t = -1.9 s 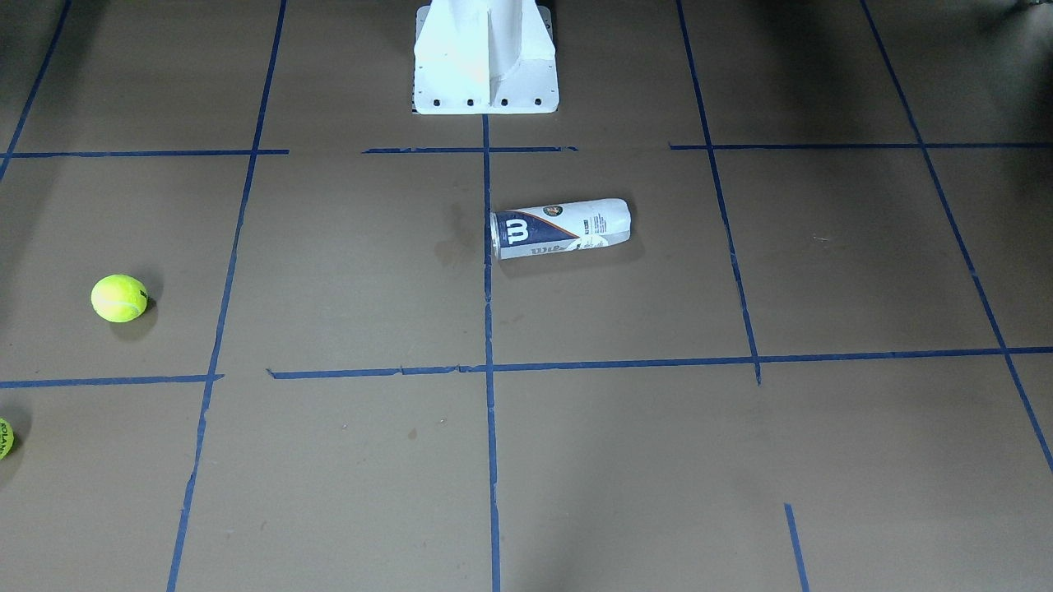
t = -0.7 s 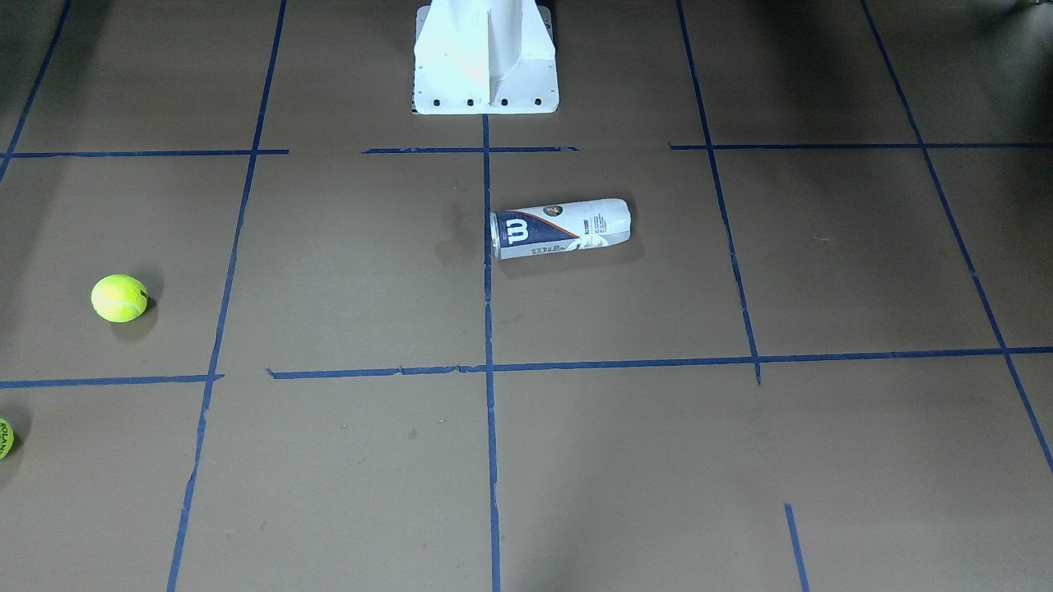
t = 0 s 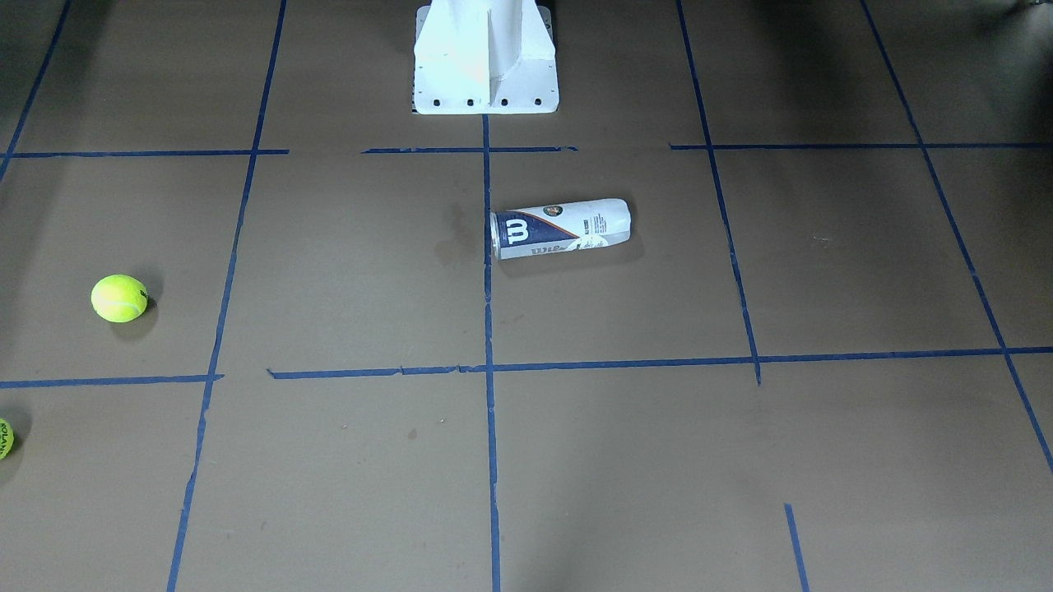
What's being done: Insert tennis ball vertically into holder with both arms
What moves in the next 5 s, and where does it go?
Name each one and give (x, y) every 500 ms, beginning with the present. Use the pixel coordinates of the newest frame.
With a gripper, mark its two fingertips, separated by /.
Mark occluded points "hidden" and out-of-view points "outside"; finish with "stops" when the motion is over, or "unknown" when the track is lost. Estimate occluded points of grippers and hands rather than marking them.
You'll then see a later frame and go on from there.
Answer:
robot's left gripper: outside/(1044, 246) (919, 300)/(855, 246) (732, 248)/(689, 186) (625, 218)/(592, 157) (588, 216)/(556, 158) (571, 213)/(545, 163) (543, 216)/(524, 172) (528, 226)/(513, 184) (516, 241)/(502, 199) (517, 260)/(504, 219) (519, 269)/(507, 230)

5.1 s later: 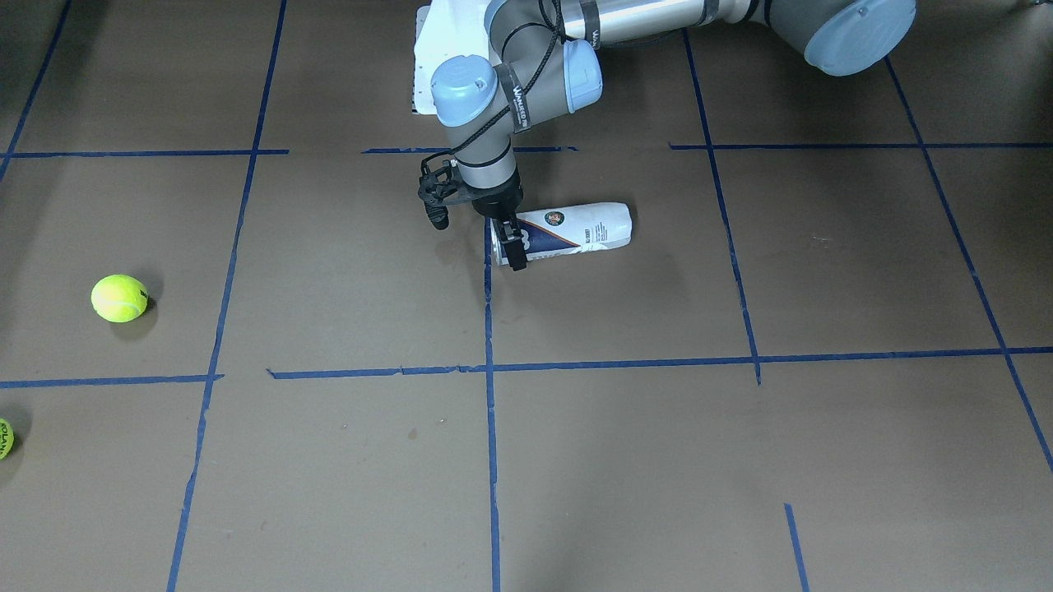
clear tennis ball can: (563, 232) (529, 225) (495, 217) (468, 208) (460, 192) (458, 184) (473, 203) (488, 222) stops
robot's left gripper: (519, 270)/(507, 232) (510, 262)/(500, 230) (470, 246)/(460, 211) (403, 230)/(387, 194) (382, 190)/(364, 149) (454, 178)/(431, 136) (486, 225)/(459, 186) stops

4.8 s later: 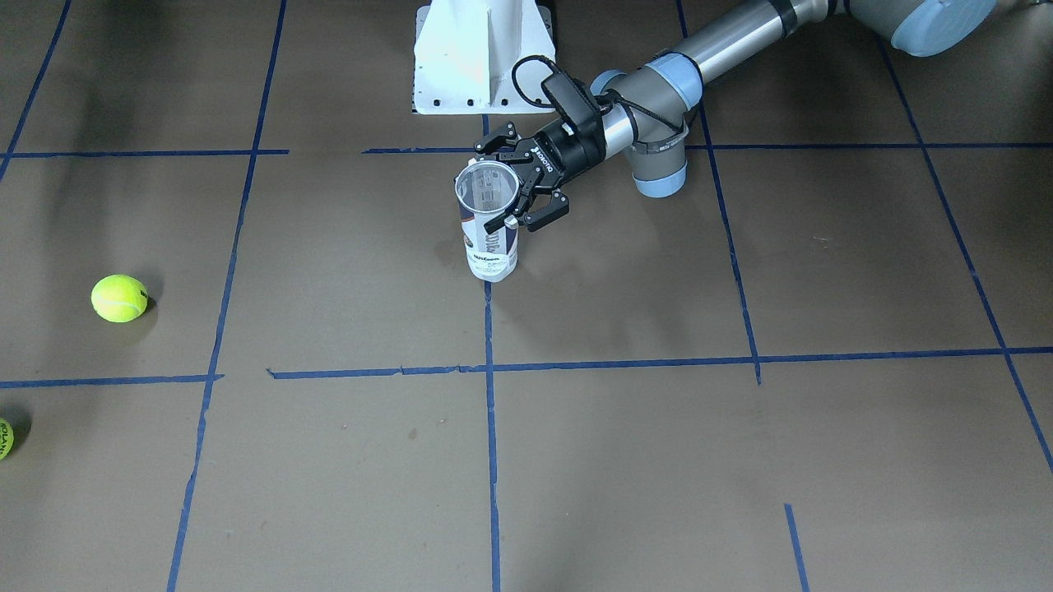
plain yellow tennis ball: (118, 298) (118, 298) (118, 298) (118, 298) (118, 298) (119, 297) (120, 297) (141, 285) (243, 227) (346, 170) (392, 141)
robot's right gripper: outside (10, 220)/outside (63, 246)/outside (120, 257)/(51, 278) (134, 278)/(67, 299) (149, 278)/(86, 298) (148, 287)/(88, 305) (151, 285)/(106, 300) (218, 236)/(170, 252) (373, 167)/(323, 180) (440, 125)/(388, 137)

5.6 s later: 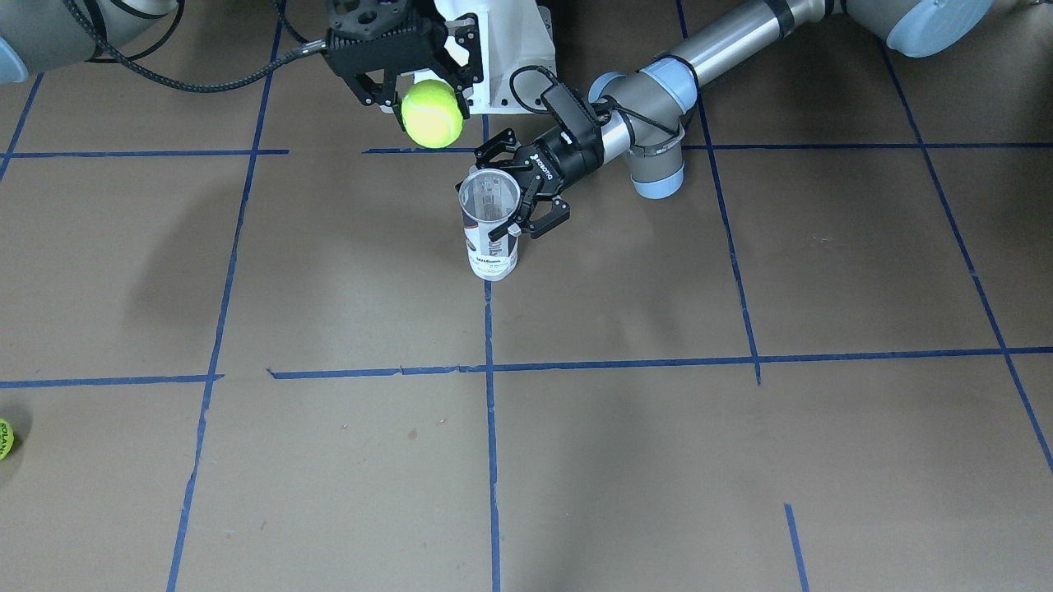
plain yellow tennis ball: (431, 113) (452, 134) (472, 154) (487, 180) (489, 221) (490, 252) stops
robot's right gripper: (466, 112)/(412, 123) (507, 135)/(452, 144) (514, 160)/(460, 166) (519, 169)/(465, 174) (525, 166)/(461, 172) (531, 160)/(456, 169) (500, 172)/(422, 184) (352, 234)/(267, 254) (151, 271)/(59, 303) (20, 298)/outside outside

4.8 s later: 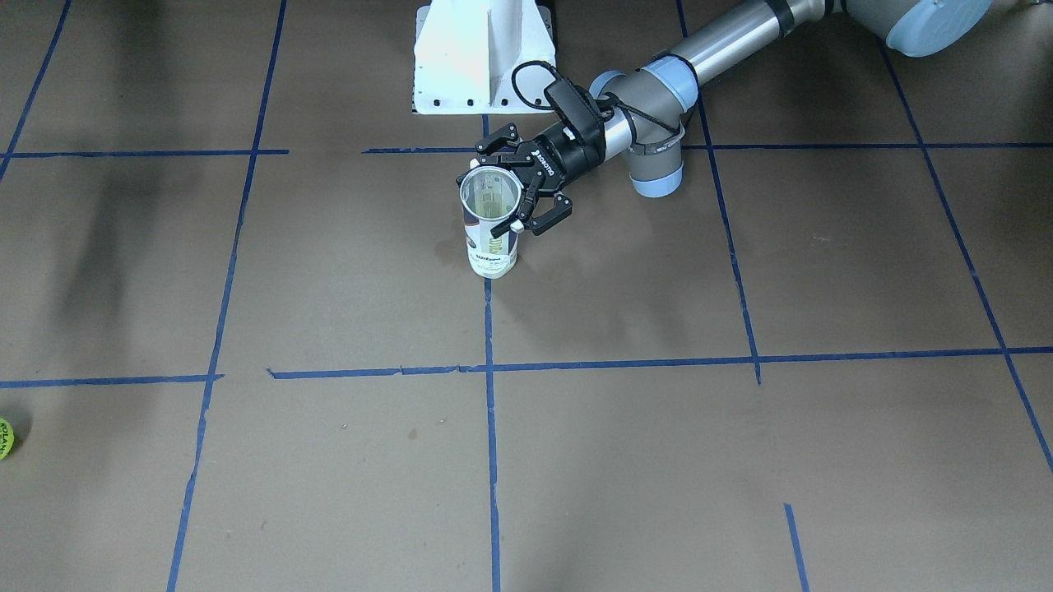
printed yellow tennis ball: (0, 439) (0, 439) (0, 439) (0, 439) (0, 439) (1, 443) (2, 447) (3, 452) (107, 414) (229, 330) (342, 212)
robot's right gripper: outside outside outside outside outside (5, 410)/outside (8, 413)/outside (11, 431)/outside (106, 415)/(49, 439) (272, 324)/(220, 341) (395, 180)/(344, 195)

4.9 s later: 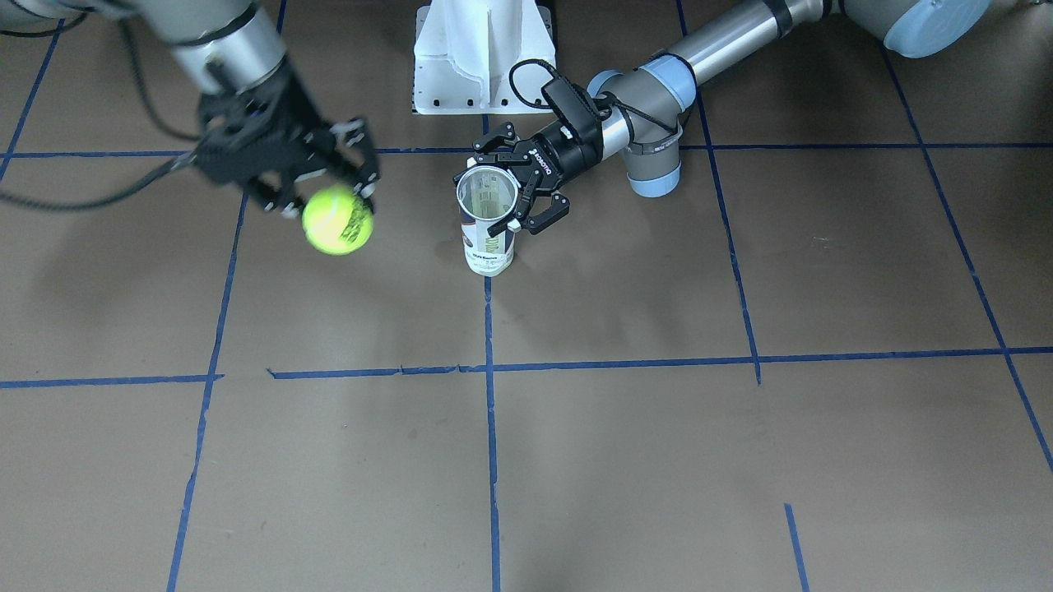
printed yellow tennis ball: (337, 219) (382, 163) (423, 127) (456, 141) (489, 155) (491, 181) (490, 209) (489, 232) stops
robot's left gripper: (486, 234)/(454, 188) (482, 232)/(451, 186) (480, 231)/(449, 186) (482, 232)/(451, 188) (483, 233)/(452, 188) (483, 233)/(452, 189) (483, 233)/(452, 189) (484, 233)/(452, 187) (489, 234)/(453, 185) (483, 214)/(445, 163) (482, 201)/(444, 147)
robot's right gripper: (384, 194)/(332, 208) (437, 123)/(387, 137) (463, 114)/(413, 126) (512, 134)/(461, 143) (520, 149)/(470, 156) (510, 152)/(459, 158) (516, 152)/(440, 160) (515, 145)/(439, 154) (510, 141)/(434, 151) (495, 139)/(417, 151) (419, 152)/(333, 169)

